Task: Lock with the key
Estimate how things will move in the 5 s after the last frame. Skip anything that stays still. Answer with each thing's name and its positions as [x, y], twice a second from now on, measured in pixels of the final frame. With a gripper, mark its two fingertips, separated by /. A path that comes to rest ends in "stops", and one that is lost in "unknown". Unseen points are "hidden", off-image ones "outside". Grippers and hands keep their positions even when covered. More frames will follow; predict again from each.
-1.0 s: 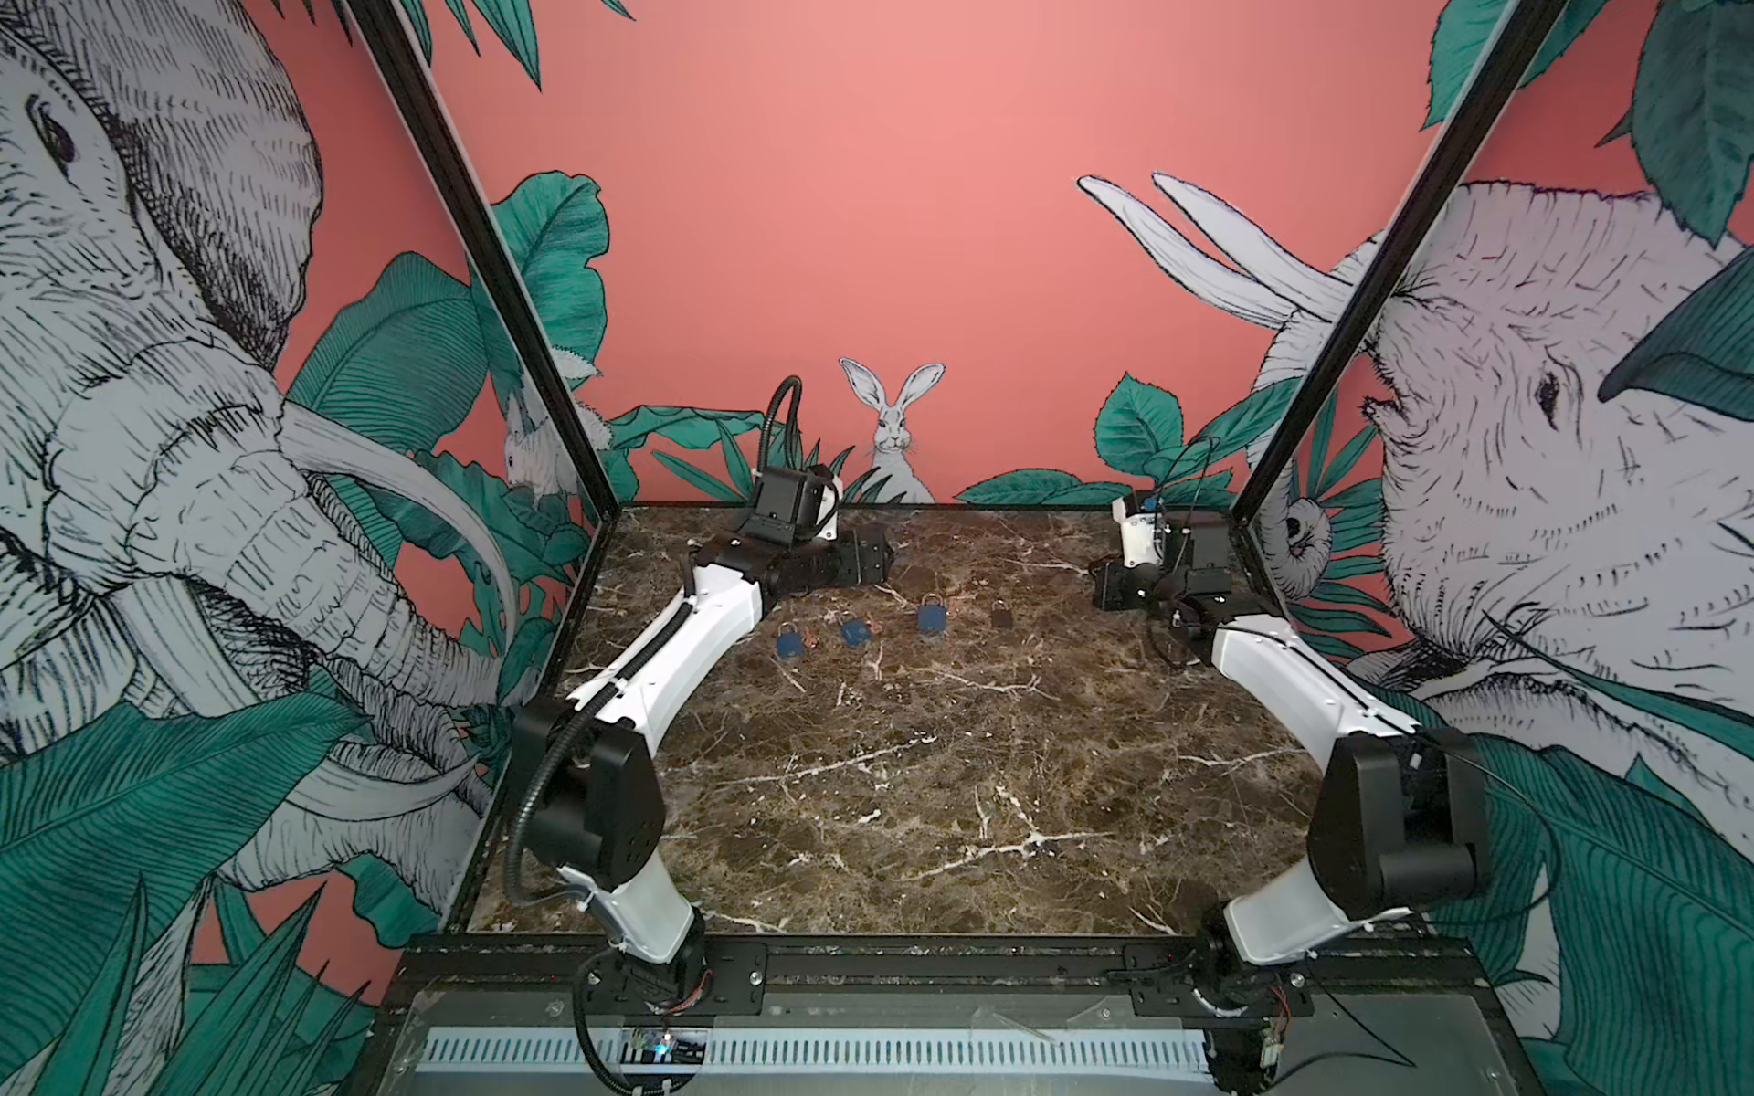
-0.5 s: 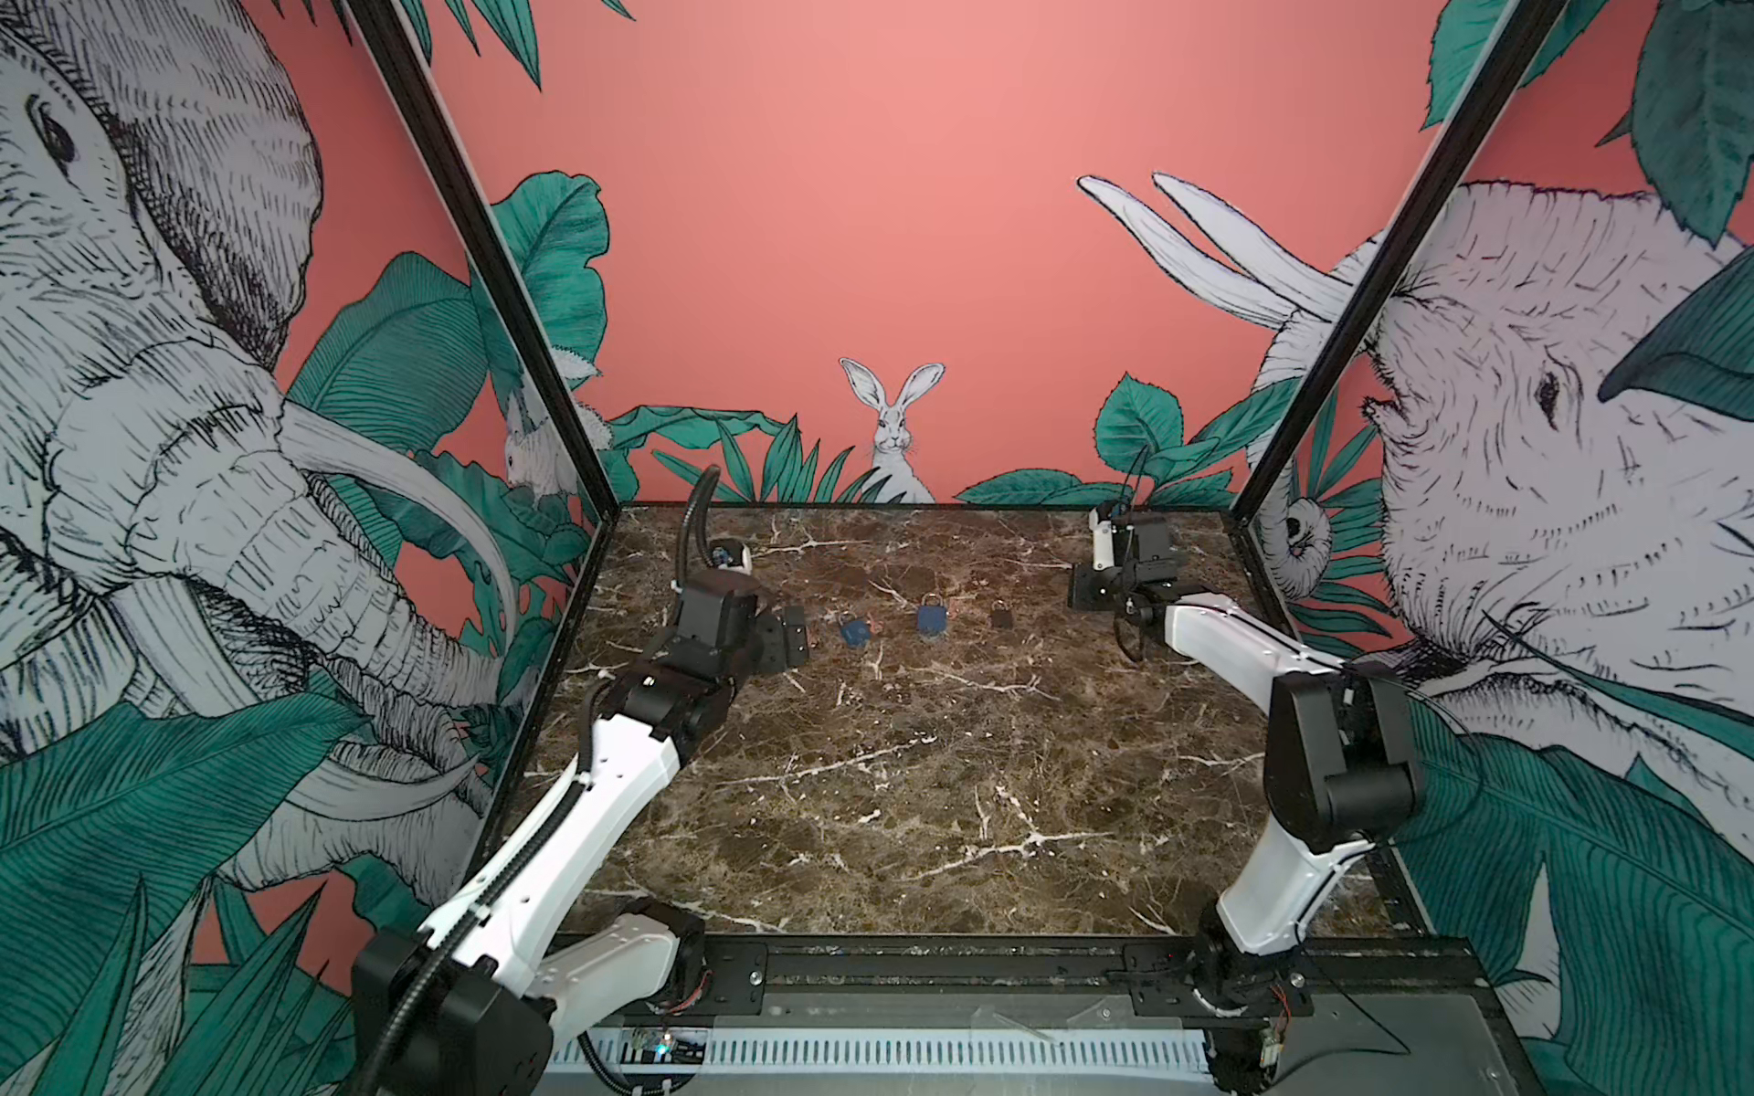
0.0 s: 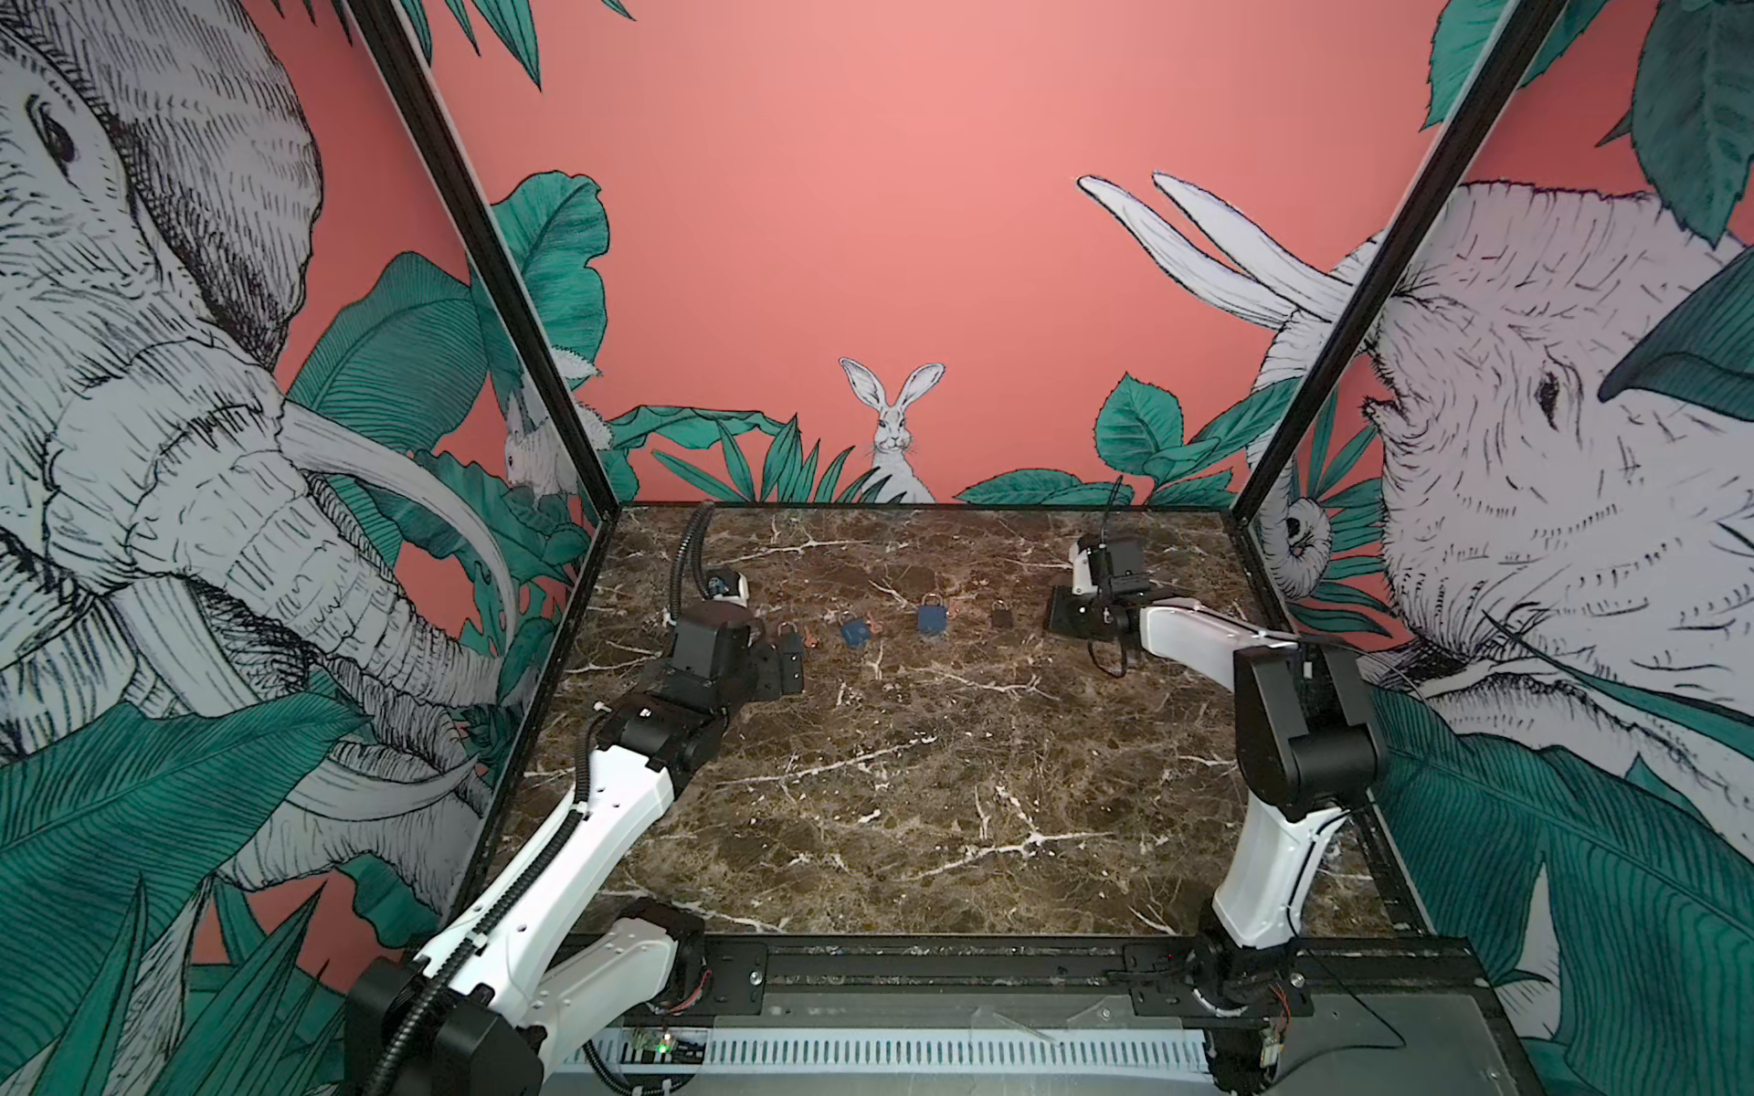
robot's left gripper: [720, 649]/[792, 643] [729, 647]/[799, 638] [727, 649]/[796, 637] [728, 647]/[797, 636] [731, 645]/[799, 634] [733, 644]/[801, 634] [731, 644]/[800, 634] [712, 596]/[786, 593] [713, 541]/[786, 542] [703, 548]/[774, 556] [702, 624]/[770, 637]
robot's right gripper: [1047, 612]/[1048, 613] [1034, 617]/[1035, 618] [1024, 614]/[1024, 614] [1013, 612]/[1013, 613] [1015, 617]/[1015, 617] [1014, 614]/[1022, 617] [1016, 604]/[1034, 611] [1031, 576]/[1077, 587] [1101, 471]/[1165, 474] [1125, 585]/[1192, 588] [1119, 637]/[1183, 641]

